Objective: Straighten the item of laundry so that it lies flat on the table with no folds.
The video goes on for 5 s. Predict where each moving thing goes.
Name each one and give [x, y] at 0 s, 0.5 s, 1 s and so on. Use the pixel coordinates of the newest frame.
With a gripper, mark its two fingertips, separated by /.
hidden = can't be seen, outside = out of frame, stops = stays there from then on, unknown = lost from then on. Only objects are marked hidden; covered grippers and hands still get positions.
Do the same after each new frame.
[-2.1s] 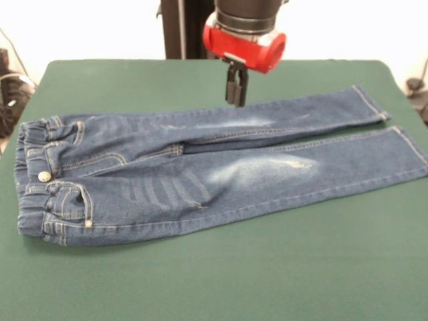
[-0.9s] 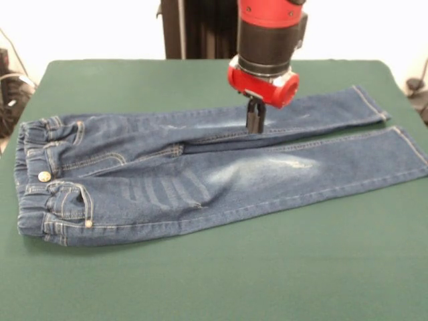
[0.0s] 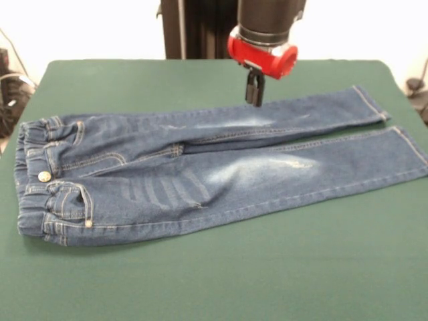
gripper: [250, 107]/[250, 107] [249, 123]/[249, 123] [247, 126]/[247, 126] [248, 126]/[248, 126] [249, 125]/[249, 125] [254, 122]/[254, 122] [253, 123]/[253, 123] [253, 123]/[253, 123] [254, 117]/[254, 117] [262, 90]/[262, 90] [277, 84]/[277, 84]

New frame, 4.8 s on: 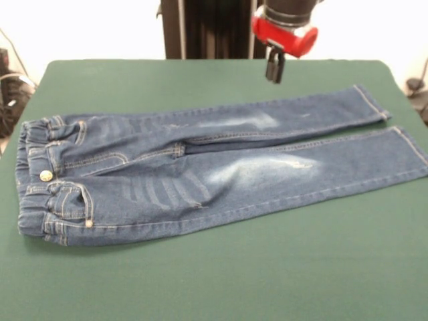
gripper: [269, 83]/[269, 83] [281, 89]/[281, 89] [287, 107]/[287, 107] [286, 127]/[286, 127] [270, 141]/[270, 141] [248, 151]/[248, 151] [229, 153]/[229, 153] [229, 154]/[229, 154] [267, 160]/[267, 160] [285, 169]/[285, 169] [263, 180]/[263, 180]

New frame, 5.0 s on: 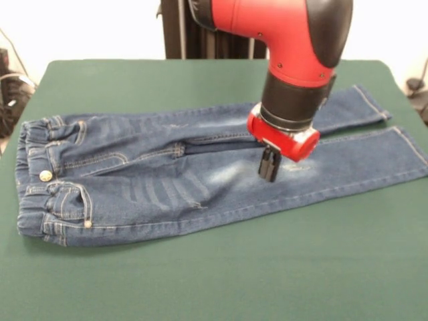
gripper: [262, 180]/[262, 180] [264, 181]/[264, 181] [286, 183]/[286, 183] [306, 185]/[306, 185] [304, 181]/[304, 181] [306, 169]/[306, 169] [333, 147]/[333, 147] [353, 115]/[353, 115] [347, 118]/[347, 118] [331, 139]/[331, 139] [325, 151]/[325, 151]

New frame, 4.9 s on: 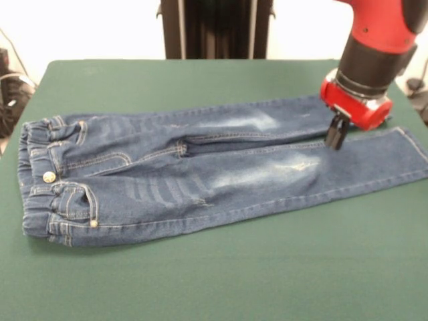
gripper: [327, 147]/[327, 147] [322, 154]/[322, 154] [323, 156]/[323, 156] [324, 157]/[324, 157] [325, 157]/[325, 157] [348, 149]/[348, 149] [374, 131]/[374, 131] [343, 126]/[343, 126] [263, 112]/[263, 112] [190, 116]/[190, 116] [134, 136]/[134, 136]

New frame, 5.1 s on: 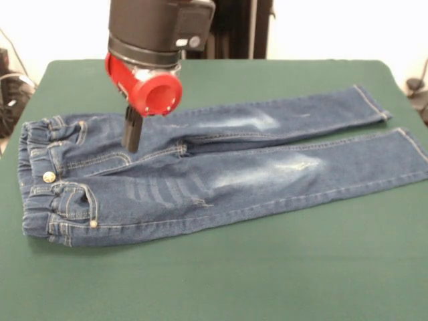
blue denim jeans: [205, 164] [205, 164] [205, 164] [205, 164] [205, 165] [205, 165] [203, 167] [199, 172] stops
gripper: [127, 148]/[127, 148] [135, 173]/[135, 173] [145, 193]/[145, 193] [134, 203]/[134, 203] [142, 215]/[142, 215] [146, 224]/[146, 224] [136, 236]/[136, 236] [116, 241]/[116, 241] [108, 234]/[108, 234] [78, 230]/[78, 230] [73, 220]/[73, 220]

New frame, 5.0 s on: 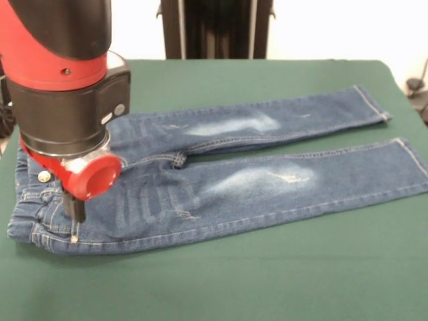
blue denim jeans: [199, 172] [199, 172] [199, 172] [199, 172] [199, 173] [198, 174] [196, 177] [193, 183] stops
gripper: [73, 219]/[73, 219] [98, 204]/[98, 204] [102, 209]/[102, 209] [111, 216]/[111, 216] [115, 230]/[115, 230] [110, 243]/[110, 243] [100, 247]/[100, 247] [81, 263]/[81, 263] [76, 251]/[76, 251] [55, 226]/[55, 226] [33, 181]/[33, 181]

